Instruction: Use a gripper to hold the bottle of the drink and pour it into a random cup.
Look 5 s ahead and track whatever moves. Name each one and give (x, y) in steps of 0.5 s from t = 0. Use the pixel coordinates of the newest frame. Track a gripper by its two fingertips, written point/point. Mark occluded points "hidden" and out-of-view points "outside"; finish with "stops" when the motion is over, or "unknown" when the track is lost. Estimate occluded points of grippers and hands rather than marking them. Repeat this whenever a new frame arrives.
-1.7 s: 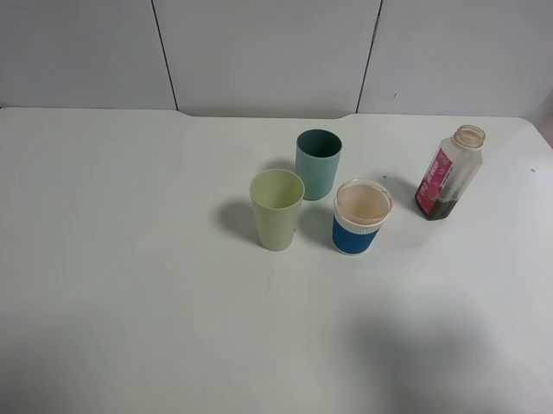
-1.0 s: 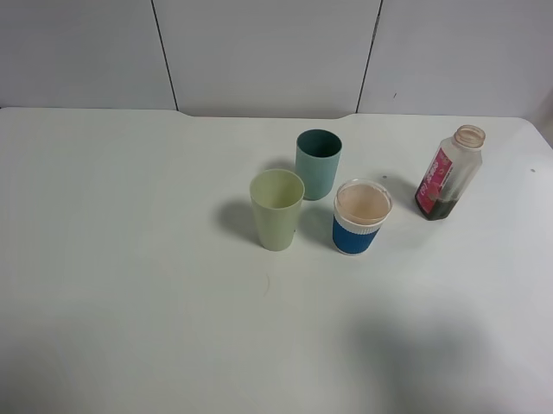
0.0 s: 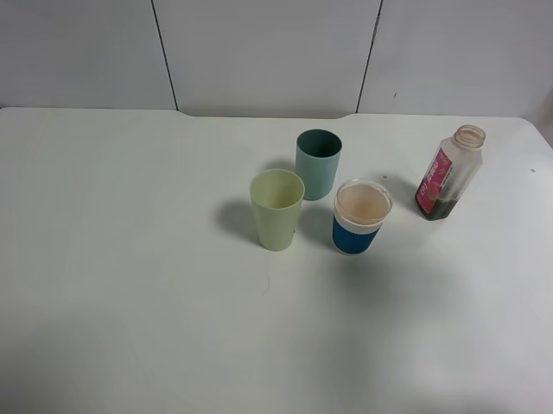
clear drink bottle with pink label: (449, 173) (449, 173) (449, 173) (449, 173) (449, 173) (449, 173) (449, 173) (448, 173) (449, 174) (454, 147) (475, 123)
black robot gripper: outside outside (461, 213)/(532, 213) (445, 208)/(515, 209) (424, 199)/(493, 200) (414, 188)/(482, 190) (420, 181)/(475, 184) (433, 177)/(467, 181) (433, 178)/(467, 182) (438, 149)/(474, 152) (458, 126)/(496, 127)

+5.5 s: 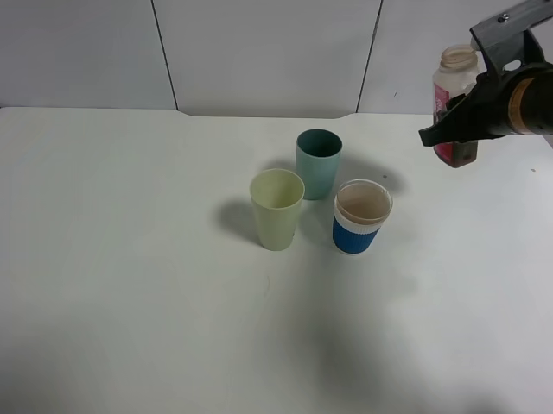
clear drink bottle with pink label: (456, 107) (430, 111) (407, 117) (399, 111) (396, 107) hidden (393, 108) stops
black robot gripper: (441, 115)/(477, 108) (417, 124)/(448, 106) (395, 130)/(423, 106) (384, 122)/(412, 99) (378, 123)/(404, 95) (369, 133)/(391, 98) (374, 132)/(390, 94) (381, 129)/(391, 89) (383, 130)/(389, 89) stops

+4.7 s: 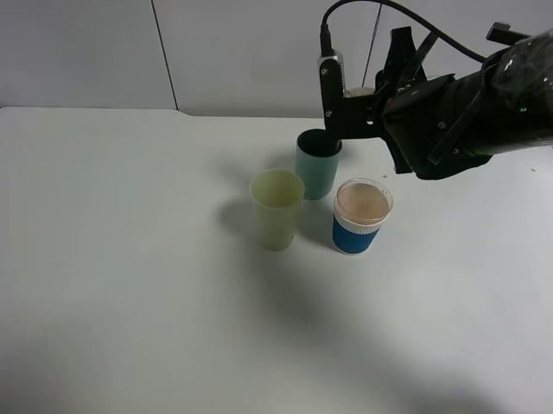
clear drink bottle with pink label: (391, 107) (391, 107) (391, 98) (383, 93) (383, 91) (386, 88) (387, 86) (387, 85) (387, 84) (389, 82) (391, 79)
black robot gripper: (385, 129)/(386, 88) (385, 129)/(386, 88) (383, 122)/(388, 80) (375, 116)/(378, 75) (377, 116)/(373, 74) (380, 113)/(375, 71) (381, 111)/(375, 70) (382, 111)/(374, 69) (383, 110)/(373, 69) (384, 109)/(373, 68) (388, 106)/(372, 67)

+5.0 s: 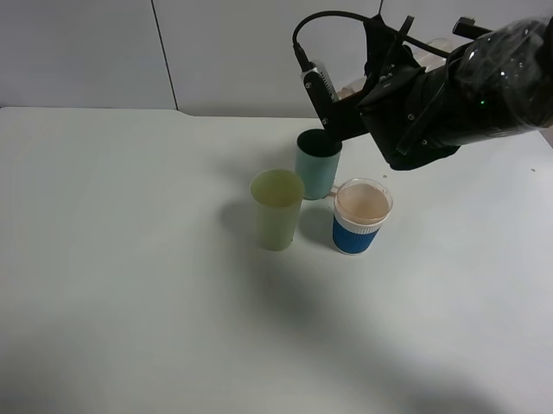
clear drink bottle with pink label: (391, 79) (414, 67) (438, 54) (461, 42) (474, 56) (454, 80) (468, 106) (472, 130) (456, 147) (441, 165) (437, 175)
black robot gripper: (388, 106)/(372, 67) (405, 88)/(407, 57) (421, 69)/(443, 47) (438, 51)/(478, 37) (452, 60)/(497, 58) (436, 84)/(476, 85) (449, 113)/(489, 116) (454, 138)/(493, 142) (440, 155)/(477, 159) (425, 172)/(461, 176) (416, 181)/(462, 185)

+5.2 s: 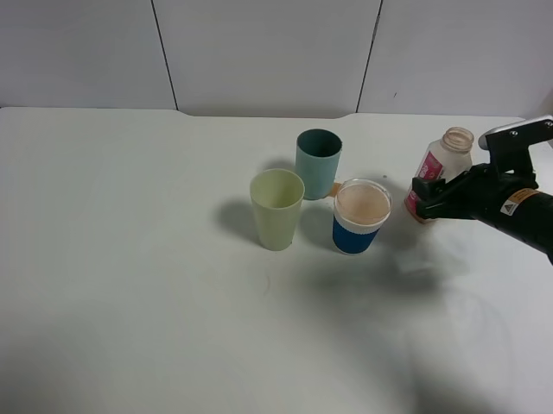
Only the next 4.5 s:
black robot gripper: (414, 183)/(467, 186) (416, 174)/(481, 178) (417, 173)/(484, 177) (460, 120)/(535, 123) outside outside outside outside outside outside

